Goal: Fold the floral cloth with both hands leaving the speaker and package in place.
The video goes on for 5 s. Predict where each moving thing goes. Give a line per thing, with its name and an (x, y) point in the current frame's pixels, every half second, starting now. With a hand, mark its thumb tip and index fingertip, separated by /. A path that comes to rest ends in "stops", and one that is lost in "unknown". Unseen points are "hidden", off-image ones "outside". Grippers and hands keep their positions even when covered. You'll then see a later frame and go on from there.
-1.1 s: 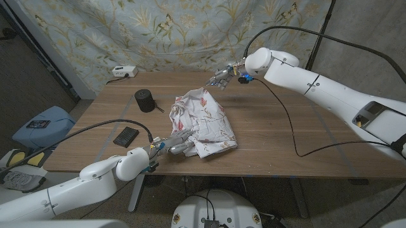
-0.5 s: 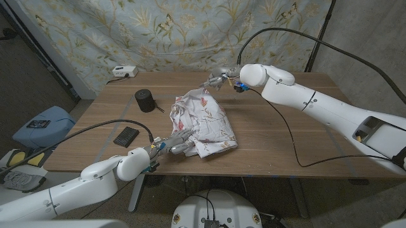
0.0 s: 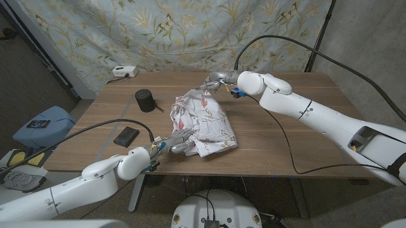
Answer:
left robot hand: (194, 142)/(194, 130) (194, 142)/(195, 129) (194, 142)/(195, 129) (195, 141)/(195, 129) (194, 141)/(195, 128) (194, 140)/(195, 128) (193, 139)/(194, 127) (194, 139)/(194, 128) (193, 138)/(194, 128) (190, 134)/(191, 124) (186, 129)/(187, 117)
right robot hand: (195, 89)/(204, 89) (191, 91)/(199, 92) (187, 96)/(195, 96) (183, 102)/(192, 100) (182, 107)/(190, 104) (183, 110)/(190, 106) (183, 111)/(191, 108) (183, 112)/(192, 108) (183, 111)/(194, 107) (185, 108)/(194, 104) (185, 102)/(194, 100)

